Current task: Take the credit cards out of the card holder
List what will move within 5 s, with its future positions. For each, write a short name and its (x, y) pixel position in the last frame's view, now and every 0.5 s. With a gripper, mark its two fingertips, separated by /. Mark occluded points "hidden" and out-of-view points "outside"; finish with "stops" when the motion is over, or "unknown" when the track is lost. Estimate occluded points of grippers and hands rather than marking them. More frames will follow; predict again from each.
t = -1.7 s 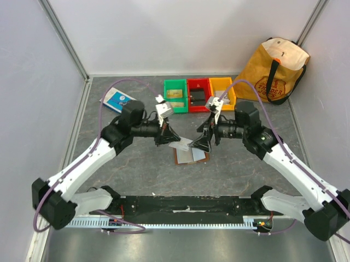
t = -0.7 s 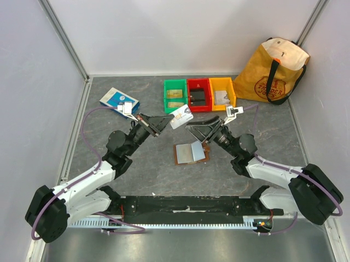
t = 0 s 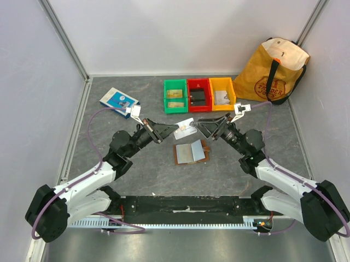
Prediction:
white credit card: (185, 128) (188, 134) (191, 141) (193, 147) (194, 153) (196, 154) (197, 154) (196, 153) (195, 152) (194, 149) (192, 144)
robot's left gripper: (178, 125)/(178, 125) (180, 130)/(180, 130) (180, 146)/(182, 145) (180, 149)/(182, 148) (178, 153)/(181, 152) (182, 154)/(184, 153) (190, 153)/(191, 153) (189, 157)/(190, 157) (185, 156)/(188, 155) (180, 150)/(184, 149) (179, 143)/(185, 143)
robot's right gripper: (194, 123)/(198, 120) (194, 128)/(194, 128) (197, 137)/(197, 137) (197, 141)/(197, 141) (201, 151)/(202, 151) (202, 151)/(206, 151) (202, 151)/(205, 151) (202, 151)/(203, 151) (202, 151)/(202, 151) (202, 147)/(202, 147) (199, 140)/(199, 140)

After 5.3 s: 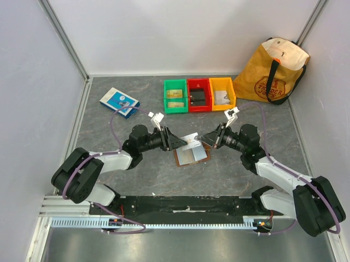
white credit card: (190, 141) (190, 139) (191, 135) (193, 129) (210, 107) (223, 93) (221, 97) stops
robot's left gripper: (182, 142)/(187, 142) (185, 140)/(185, 140) (187, 136)/(187, 136) (184, 134)/(185, 134) (145, 112)/(154, 111) (133, 119)/(144, 119) (132, 121)/(143, 120) (133, 122)/(144, 121) (137, 125)/(148, 124) (149, 146)/(158, 144) (164, 153)/(172, 153)
robot's right gripper: (198, 137)/(198, 137) (200, 137)/(201, 137) (196, 139)/(198, 139) (194, 132)/(194, 132) (221, 97)/(221, 97) (225, 92)/(225, 92) (222, 97)/(222, 97) (222, 100)/(225, 103) (216, 109)/(226, 112) (182, 148)/(193, 142) (182, 158)/(193, 153)

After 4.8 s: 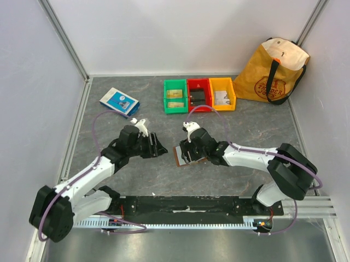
robot's left gripper: (158, 151)/(167, 151) (165, 153)/(174, 153) (165, 152)/(174, 152) (171, 148)/(179, 147) (178, 151)/(184, 149) (184, 149)/(188, 148) (194, 146)/(198, 145) (189, 145)/(194, 144) (160, 153)/(166, 151) (158, 155)/(164, 154) (163, 156)/(169, 155)
robot's right gripper: (183, 156)/(193, 150) (179, 162)/(191, 154) (181, 161)/(190, 155) (182, 158)/(190, 155) (182, 158)/(189, 156) (182, 157)/(192, 154) (193, 148)/(205, 145) (193, 153)/(204, 148) (179, 159)/(187, 151) (181, 160)/(187, 154) (183, 157)/(184, 156)

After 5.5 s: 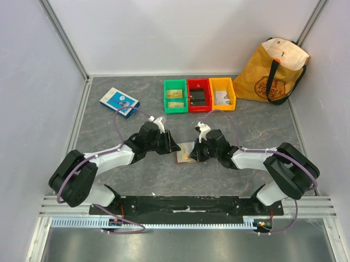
gold credit card: (186, 153) (187, 151) (192, 151) (193, 151) (193, 151) (189, 157) (186, 159) stops
brown card holder: (192, 152) (193, 150) (197, 147) (197, 147) (197, 147) (193, 156) (191, 158) stops
robot's left gripper: (176, 149)/(180, 149) (182, 154)/(183, 154) (181, 157)/(182, 157) (184, 151)/(185, 151) (185, 151)/(187, 151) (178, 157)/(179, 157) (179, 151)/(180, 151) (178, 159)/(178, 159) (178, 160)/(178, 160) (178, 160)/(179, 160) (183, 159)/(183, 159)
robot's right gripper: (189, 156)/(189, 156) (196, 150)/(196, 150) (208, 146)/(214, 146) (201, 141)/(208, 140) (195, 147)/(201, 145) (186, 160)/(191, 159) (188, 153)/(191, 152) (190, 155)/(193, 155) stops

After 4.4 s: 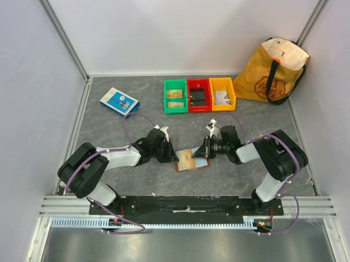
gold credit card: (186, 159) (187, 160) (187, 160) (188, 160) (189, 160) (199, 153) (204, 142) (204, 134) (201, 133) (192, 132) (185, 144)
robot's left gripper: (178, 160)/(178, 160) (183, 157)/(184, 157) (182, 160)/(182, 160) (182, 160)/(182, 160) (182, 160)/(182, 160) (182, 160)/(182, 160) (178, 150)/(187, 150) (191, 142)/(197, 143) (197, 140)/(200, 140) (195, 138)/(195, 138) (181, 146)/(181, 146)
robot's right gripper: (192, 157)/(192, 157) (192, 157)/(192, 157) (193, 157)/(193, 157) (193, 159)/(194, 159) (194, 159)/(194, 159) (203, 154)/(203, 154) (209, 141)/(209, 141) (210, 134)/(210, 134) (207, 134)/(207, 134) (205, 136)/(206, 136) (198, 136)/(202, 129)

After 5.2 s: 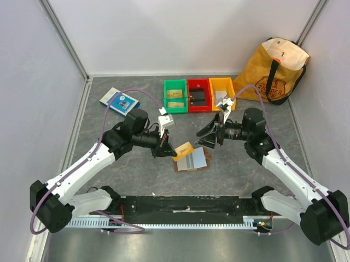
gold credit card: (183, 151) (180, 158) (181, 148) (181, 137) (177, 123) (174, 109) (171, 90) (173, 89) (174, 93) stops
robot's left gripper: (177, 154)/(177, 154) (174, 160)/(174, 160) (164, 142)/(172, 150) (169, 139)/(174, 141) (174, 136)/(174, 136) (172, 121)/(172, 121) (166, 90)/(166, 90) (172, 88)/(172, 88) (172, 90)/(177, 88) (163, 81)/(173, 78) (146, 116)/(158, 115)
robot's right gripper: (194, 142)/(196, 134) (185, 153)/(185, 153) (185, 145)/(185, 145) (188, 136)/(188, 136) (188, 136)/(188, 136) (198, 133)/(205, 132) (207, 130)/(220, 126) (208, 135)/(221, 131) (208, 138)/(221, 134) (207, 139)/(220, 134) (187, 154)/(199, 146)

